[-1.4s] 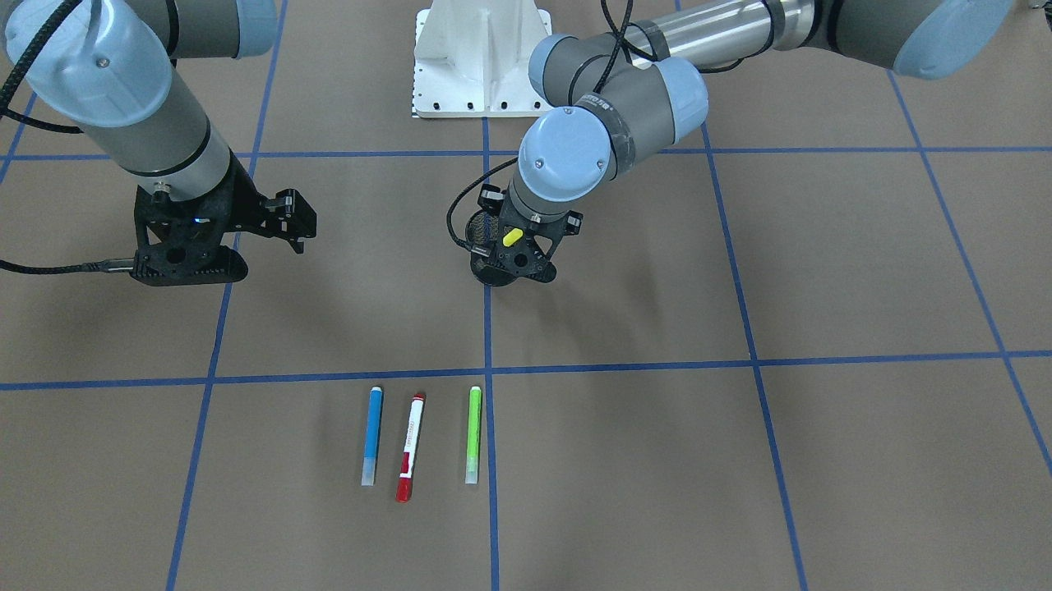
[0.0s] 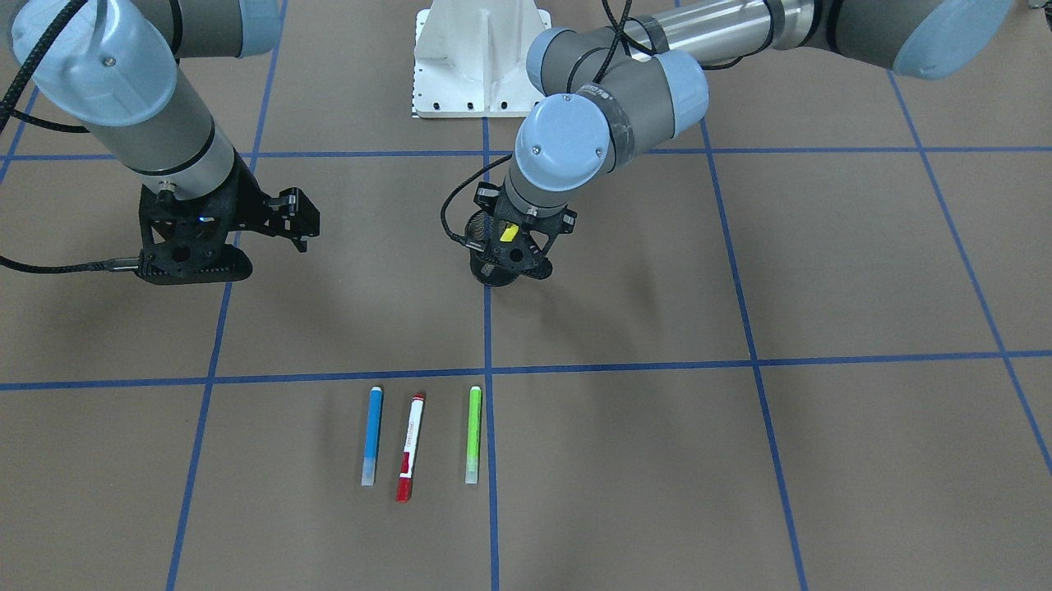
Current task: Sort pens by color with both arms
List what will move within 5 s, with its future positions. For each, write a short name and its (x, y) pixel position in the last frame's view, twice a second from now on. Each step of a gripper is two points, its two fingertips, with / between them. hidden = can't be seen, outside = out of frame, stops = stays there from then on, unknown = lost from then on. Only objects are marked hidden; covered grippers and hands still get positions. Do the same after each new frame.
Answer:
yellow pen: (501, 253) (510, 244) (524, 250) (529, 295) (526, 374) (523, 453) (516, 451) (510, 450) stops
robot's left gripper: (522, 225)/(511, 221) (535, 215)/(523, 211) (551, 202)/(537, 199) (568, 256)/(554, 255) (573, 358)/(561, 359) (538, 414)/(526, 414) (525, 417)/(511, 417) (555, 407)/(494, 405) (592, 370)/(527, 365) (727, 310)/(654, 298) (974, 301)/(888, 279)
robot's right gripper: (302, 245)/(224, 251) (303, 246)/(225, 251) (302, 247)/(225, 252) (300, 249)/(222, 254) (299, 249)/(222, 254) (300, 249)/(222, 254) (299, 250)/(221, 255) (294, 253)/(215, 258) (228, 271)/(145, 280) (110, 300)/(22, 314) outside

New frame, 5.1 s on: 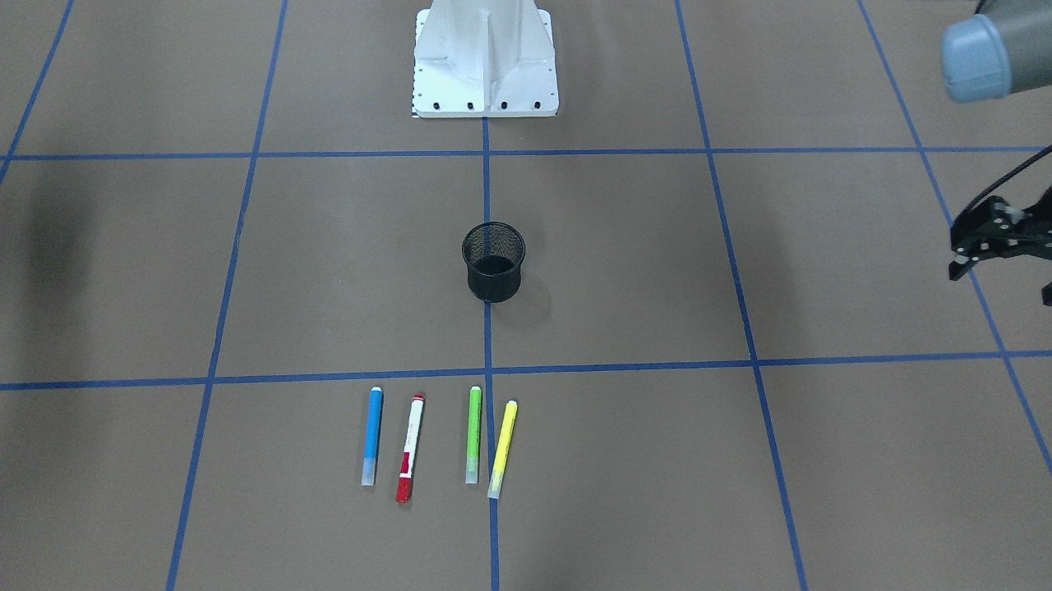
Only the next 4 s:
robot's left gripper: (1030, 300)/(944, 276) outside outside outside outside stops

